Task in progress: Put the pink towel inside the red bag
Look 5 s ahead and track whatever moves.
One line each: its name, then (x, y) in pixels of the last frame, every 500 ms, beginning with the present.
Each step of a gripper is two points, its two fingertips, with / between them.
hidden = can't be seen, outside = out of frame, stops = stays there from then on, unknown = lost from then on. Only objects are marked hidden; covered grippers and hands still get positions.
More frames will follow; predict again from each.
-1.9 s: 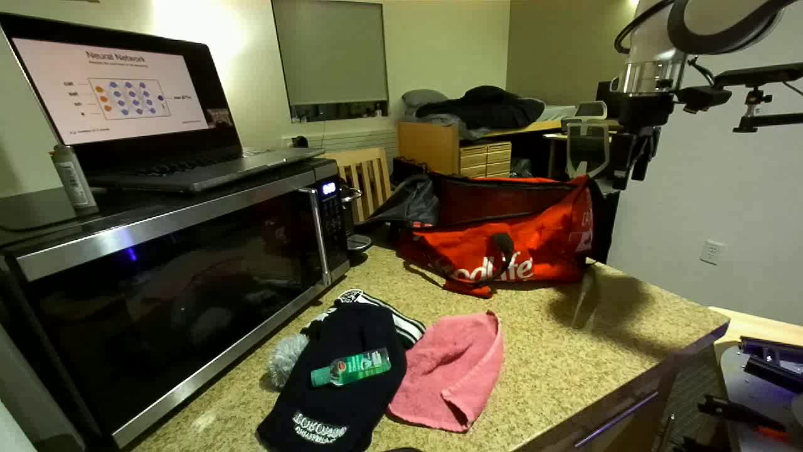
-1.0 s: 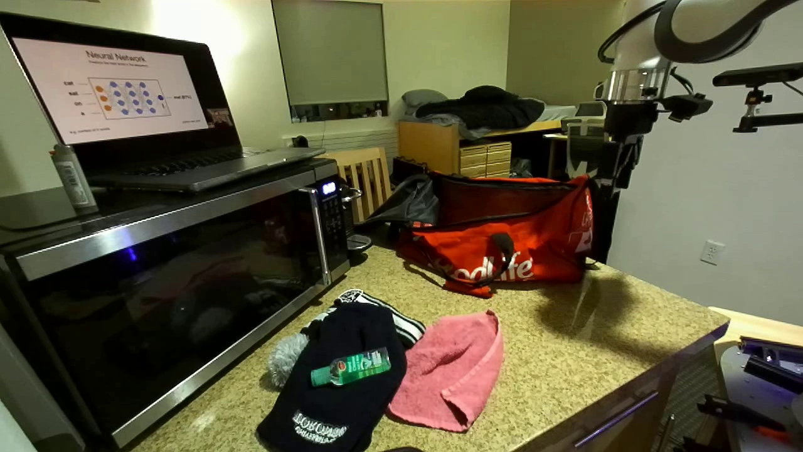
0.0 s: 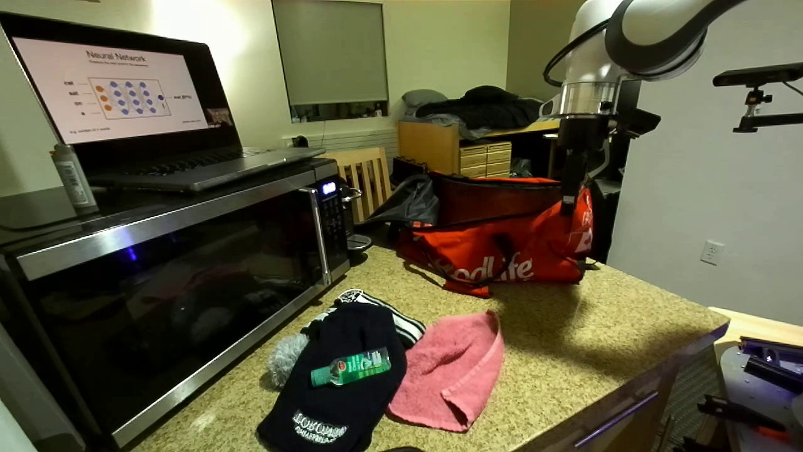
black robot gripper: (566, 215)/(572, 205) (552, 224)/(556, 213) (537, 234)/(541, 221) (525, 242)/(528, 228) (523, 249)/(526, 234) (522, 248)/(525, 233) (511, 275)/(513, 257) (489, 301)/(493, 279) (485, 317)/(490, 294) (486, 327)/(493, 303) (479, 334)/(484, 311)

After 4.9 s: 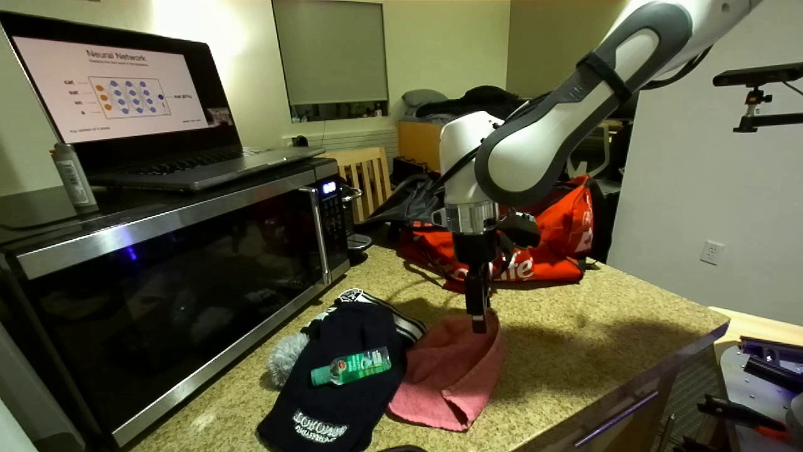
pink towel: (449, 372) (449, 372) (449, 372) (450, 372) (445, 362) (446, 321) (451, 296) (461, 281) (461, 261) (450, 230) (450, 207)
dark Toronto beanie: (338, 383) (338, 383) (338, 383) (338, 383) (339, 382) (368, 368) (384, 359) stops
green sanitizer bottle: (353, 368) (353, 368) (353, 368) (353, 368) (353, 367) (379, 351) (394, 341) stops
striped pom-pom hat: (345, 336) (345, 336) (345, 336) (345, 336) (345, 336) (352, 330) (359, 326) stops
black robot gripper: (479, 333)/(484, 309) (478, 345)/(480, 322) (479, 348)/(481, 330) (476, 342)/(477, 337) (467, 318)/(468, 313) (454, 272)/(455, 267) (452, 249)/(455, 245) (473, 232)/(476, 228) (473, 203)/(476, 200) (460, 169)/(464, 167) (460, 150)/(463, 148)

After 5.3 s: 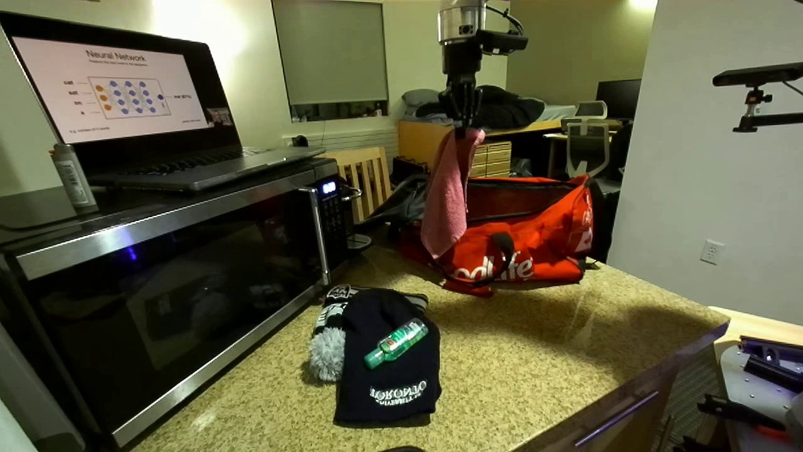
pink towel: (449, 192) (457, 163) (469, 145) (473, 169) (473, 208) (473, 234) stops
black robot gripper: (459, 137)/(463, 136) (470, 107)/(473, 106) (481, 87)/(485, 87) (482, 104)/(489, 102) (479, 132)/(491, 129) (465, 166)/(486, 162) (435, 216)/(464, 210) (428, 257)/(450, 245) (435, 268)/(450, 253) stops

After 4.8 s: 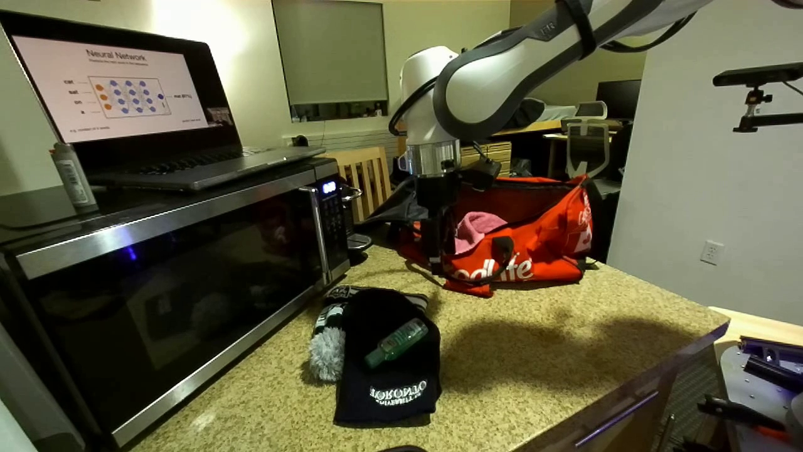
black robot gripper: (434, 269)/(449, 254) (434, 269)/(449, 254) (435, 266)/(450, 251) (441, 258)/(459, 245) (450, 254)/(468, 239) (456, 251)/(477, 237) (462, 248)/(487, 234) (466, 245)/(494, 231) (463, 238)/(491, 225) (460, 231)/(489, 218) (454, 226)/(482, 215)

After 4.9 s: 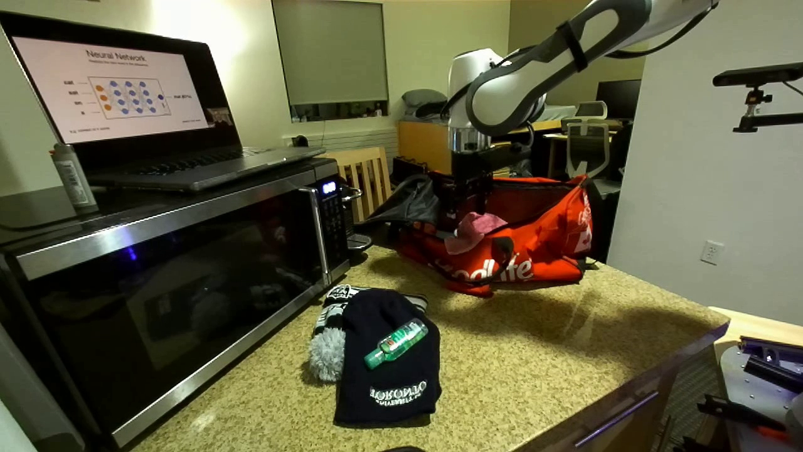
pink towel: (473, 234) (473, 234) (473, 234) (473, 234) (474, 232) (474, 219) (474, 215) (484, 220) (483, 225) (482, 230) (481, 235)
black robot gripper: (454, 226)/(483, 215) (451, 229)/(478, 217) (456, 236)/(477, 225) (468, 234)/(474, 229) (470, 226)/(475, 223) (470, 197)/(475, 196) (478, 185)/(482, 185) (489, 192)/(493, 191) (483, 183)/(494, 182) (478, 174)/(495, 172) (473, 167)/(495, 164)

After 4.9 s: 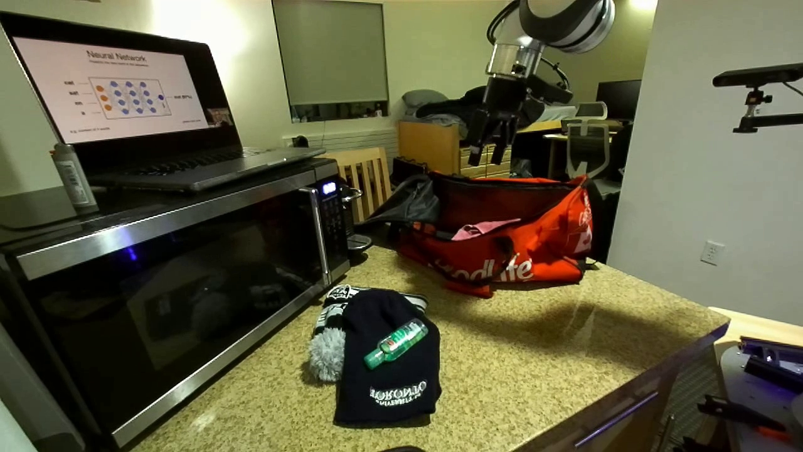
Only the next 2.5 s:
black robot gripper: (473, 166)/(496, 163) (475, 175)/(489, 170) (477, 185)/(483, 177) (482, 200)/(485, 189) (486, 205)/(488, 194) (487, 206)/(489, 195)

